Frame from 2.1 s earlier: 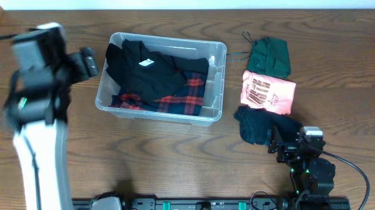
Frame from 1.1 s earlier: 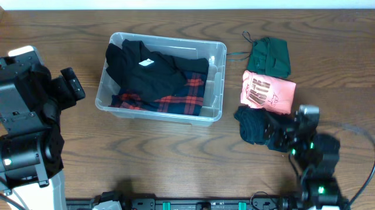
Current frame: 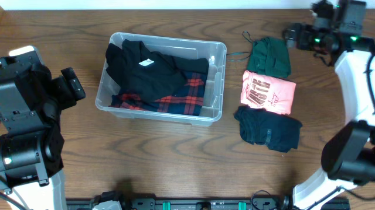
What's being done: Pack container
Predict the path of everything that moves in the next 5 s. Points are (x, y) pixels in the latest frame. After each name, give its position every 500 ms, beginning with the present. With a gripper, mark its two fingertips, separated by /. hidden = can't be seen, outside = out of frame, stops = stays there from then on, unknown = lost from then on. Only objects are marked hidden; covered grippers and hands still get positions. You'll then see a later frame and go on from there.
green folded garment: (270, 57) (268, 57) (266, 57) (266, 49) (246, 39) (207, 49) (196, 67) stops
robot's right gripper: (288, 35)/(314, 40) (286, 48)/(303, 58) (272, 53)/(285, 63) (271, 57)/(271, 58) (261, 17)/(262, 17) (203, 44)/(203, 45) (204, 64)/(205, 64) (204, 63)/(208, 64) (220, 47)/(240, 49) (298, 69)/(320, 84) (281, 92)/(298, 103)

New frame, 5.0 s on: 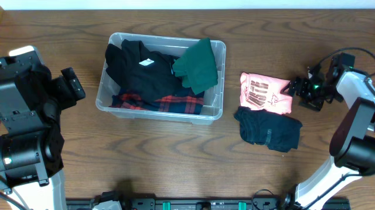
pink printed shirt: (267, 93) (262, 92) (240, 46) (204, 36) (183, 52) (181, 58) stops
dark navy folded garment: (268, 128) (268, 128) (268, 128) (268, 128) (268, 128) (268, 128) (268, 128) (268, 128) (267, 97) (266, 65) (264, 34)
robot's right gripper: (281, 92)/(298, 103) (276, 95)/(277, 95) (272, 35)/(272, 35) (199, 37)/(199, 37) (187, 60)/(187, 60) (192, 48)/(200, 48) (279, 53)/(297, 62) (296, 104)/(316, 122) (284, 123)/(301, 140) (278, 109)/(278, 109) (284, 40)/(283, 40)

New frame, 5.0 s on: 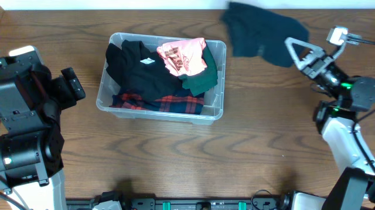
dark navy folded garment: (264, 34) (189, 65) (183, 81) (184, 83) (184, 85) stops
robot's right gripper: (284, 40)/(283, 40) (203, 65)/(204, 65) (201, 82)/(205, 84) (214, 65)/(218, 64) (180, 51)/(180, 51) (174, 69)/(174, 69) (238, 30)/(265, 23) (284, 34)/(318, 32) (281, 41)/(313, 41) (284, 46)/(315, 50) (299, 88)/(338, 89)

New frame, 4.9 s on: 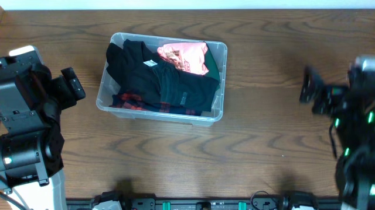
robot's left gripper: (24, 87)/(66, 73) (24, 87)/(67, 73) (24, 87)/(67, 73) (24, 87)/(67, 73) (24, 87)/(67, 73) (30, 111)/(74, 98) (80, 125)/(116, 123) (96, 129)/(129, 130) (102, 131)/(133, 132) (104, 133)/(134, 134) (104, 133)/(134, 134)
robot's right gripper: (307, 68)/(348, 71) (280, 114)/(315, 114) (275, 120)/(306, 120) (272, 122)/(302, 123) stops

